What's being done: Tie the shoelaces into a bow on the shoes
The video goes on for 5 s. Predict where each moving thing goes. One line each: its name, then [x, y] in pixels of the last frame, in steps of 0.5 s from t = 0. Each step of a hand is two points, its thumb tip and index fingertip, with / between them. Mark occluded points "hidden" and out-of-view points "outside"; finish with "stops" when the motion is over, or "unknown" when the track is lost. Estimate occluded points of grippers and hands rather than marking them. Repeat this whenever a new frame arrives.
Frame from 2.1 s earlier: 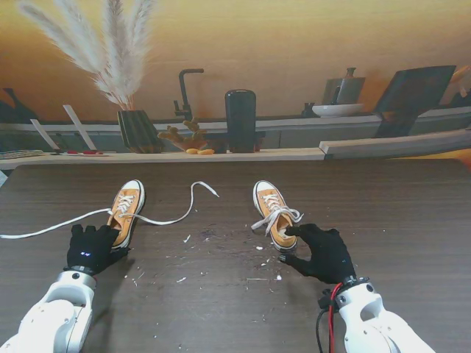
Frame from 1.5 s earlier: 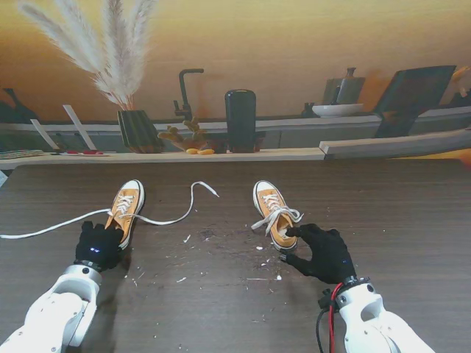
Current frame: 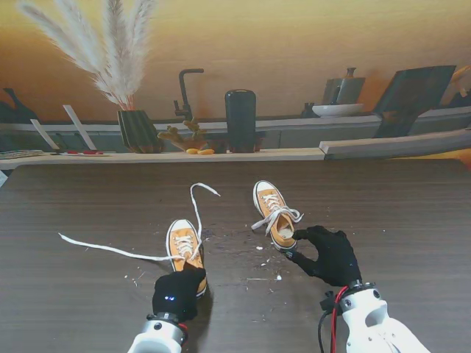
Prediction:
orange canvas sneaker: [186, 259] [208, 279] [208, 286] stops
white shoelace: [169, 240] [190, 255] [194, 261] [194, 261] [194, 261] [194, 261] [194, 261] [194, 262] [195, 264] [197, 267] [198, 270]
left robot hand: [201, 285]/[201, 271] [212, 307]/[213, 291] [213, 323]/[208, 297] [200, 320]/[193, 288] [172, 304]/[171, 276] [151, 291]/[155, 267] [156, 289]/[161, 267] [159, 287]/[163, 266] [163, 287]/[166, 266] [167, 287]/[170, 267] [174, 288]/[177, 269]
right robot hand: [286, 254]/[294, 235] [287, 253]/[295, 235] [286, 253]/[294, 235] [275, 263]/[279, 243] [254, 280]/[252, 258] [235, 293]/[227, 270] [225, 293]/[218, 275] [221, 295]/[219, 283] [220, 291]/[221, 281] [219, 288]/[220, 279] [222, 285]/[226, 278]

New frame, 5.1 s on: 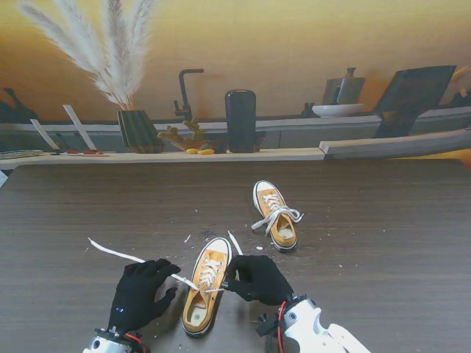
white shoelace: [198, 271] [200, 273] [201, 272] [202, 274] [202, 274] [203, 277] [205, 277] [206, 279] [206, 282] [208, 283] [211, 283]
left robot hand: [175, 288]/[179, 269] [184, 293]/[185, 266] [191, 278]/[197, 261] [197, 279]/[201, 268] [195, 286]/[194, 272] [200, 285]/[191, 274] [199, 280]/[187, 272] [195, 280]/[182, 271] [196, 292]/[192, 276] [207, 294]/[210, 270] [228, 297]/[227, 269]
right robot hand: [223, 285]/[227, 278] [244, 288]/[245, 280] [249, 284]/[251, 276] [249, 285]/[251, 277] [250, 284]/[252, 277] [250, 285]/[251, 278] [248, 289]/[250, 281] [245, 294]/[247, 285] [238, 299]/[240, 291] [230, 297]/[232, 288] [223, 293]/[226, 282]

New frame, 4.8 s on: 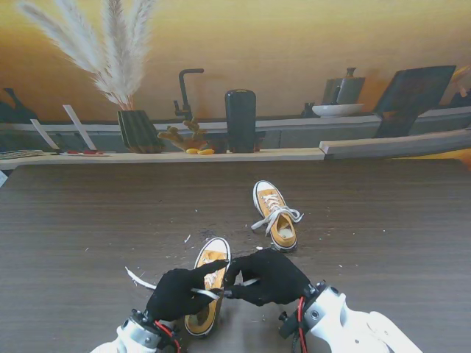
white shoelace: [209, 282] [213, 284] [213, 282] [212, 280] [211, 279] [211, 277] [211, 274] [209, 274] [206, 276] [202, 277] [199, 274]
left robot hand: [221, 293]/[227, 263] [238, 302]/[227, 278] [232, 295]/[225, 276] [225, 287]/[224, 273] [219, 284]/[220, 271] [210, 284]/[211, 267] [196, 286]/[197, 268] [188, 286]/[188, 270] [185, 285]/[186, 272] [179, 281]/[179, 271] [172, 266]/[174, 258]
right robot hand: [225, 293]/[227, 283] [219, 293]/[223, 281] [227, 289]/[228, 275] [236, 286]/[234, 268] [238, 288]/[231, 259] [235, 288]/[226, 251] [232, 284]/[231, 241] [228, 275]/[228, 239] [224, 264]/[216, 245] [219, 255]/[205, 252] [210, 255]/[206, 254]

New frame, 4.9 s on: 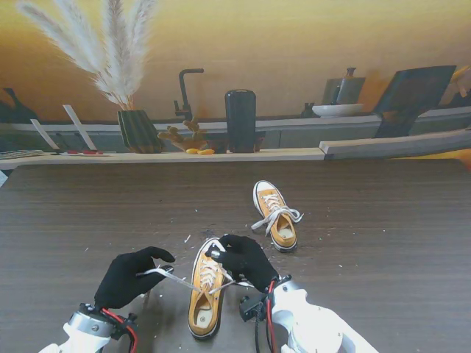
white shoelace: [199, 274] [199, 271] [201, 267] [206, 261] [209, 264] [209, 265] [210, 268] [210, 267] [210, 266] [209, 267] [205, 266]
left robot hand: [171, 268]/[174, 260] [176, 256]/[178, 247] [196, 230]/[198, 221] [224, 209]/[233, 192] [216, 223]/[236, 201] [198, 233]/[217, 204] [174, 238]/[185, 205] [161, 238]/[176, 222] [191, 284]/[197, 250] [189, 267]/[194, 248] [179, 249]/[184, 242]
right robot hand: [212, 254]/[207, 254] [201, 261]/[199, 257] [188, 280]/[186, 272] [185, 284]/[182, 279] [191, 277]/[188, 274] [194, 274]/[191, 272] [194, 272]/[191, 272] [194, 269]/[191, 269] [197, 268]/[189, 265] stops

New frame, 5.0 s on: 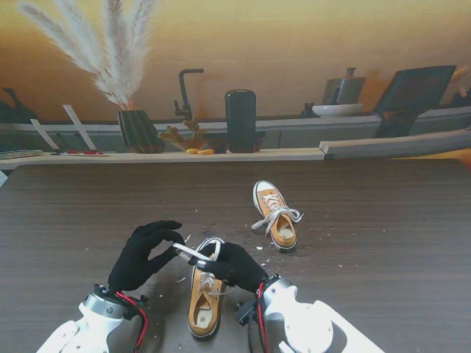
white shoelace: [205, 266] [204, 268] [207, 275] [210, 281] [210, 281] [210, 283] [210, 283] [211, 280] [209, 278] [207, 275] [206, 274]
left robot hand: [179, 249]/[184, 242] [177, 259]/[181, 248] [194, 296]/[192, 273] [210, 332]/[203, 298] [199, 308]/[190, 271] [222, 298]/[206, 260] [222, 283]/[204, 261] [206, 269]/[198, 257] [201, 270]/[200, 255] [199, 276]/[199, 252] [198, 282]/[197, 252]
right robot hand: [198, 264]/[189, 262] [199, 259]/[190, 257] [200, 256]/[191, 255] [201, 254]/[192, 253] [200, 256]/[191, 254] [200, 261]/[194, 257] [200, 263]/[194, 260] [200, 266]/[192, 265] [200, 270]/[193, 267] [199, 273]/[192, 269] [199, 275]/[192, 271]

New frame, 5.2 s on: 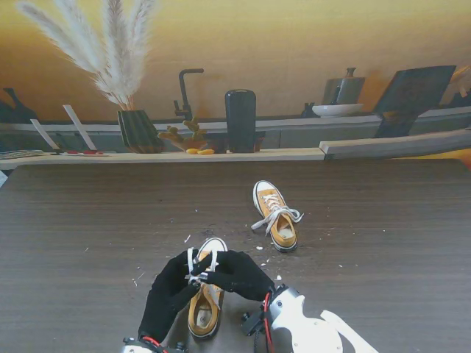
left robot hand: [198, 284]/[197, 253] [197, 285]/[194, 255] [190, 272]/[188, 251] [183, 258]/[181, 247] [179, 256]/[187, 257] [172, 253]/[178, 266] [164, 256]/[170, 272] [149, 259]/[153, 276] [130, 264]/[133, 281] [110, 271]/[112, 287] [101, 277]/[102, 293]
right robot hand: [199, 276]/[193, 271] [200, 277]/[193, 273] [200, 277]/[193, 273] [200, 277]/[194, 274] [202, 278]/[195, 275] [208, 279]/[204, 278] [215, 275]/[216, 277] [226, 270]/[227, 267] [242, 270]/[245, 264] [261, 271]/[268, 263] [273, 265]/[281, 257]

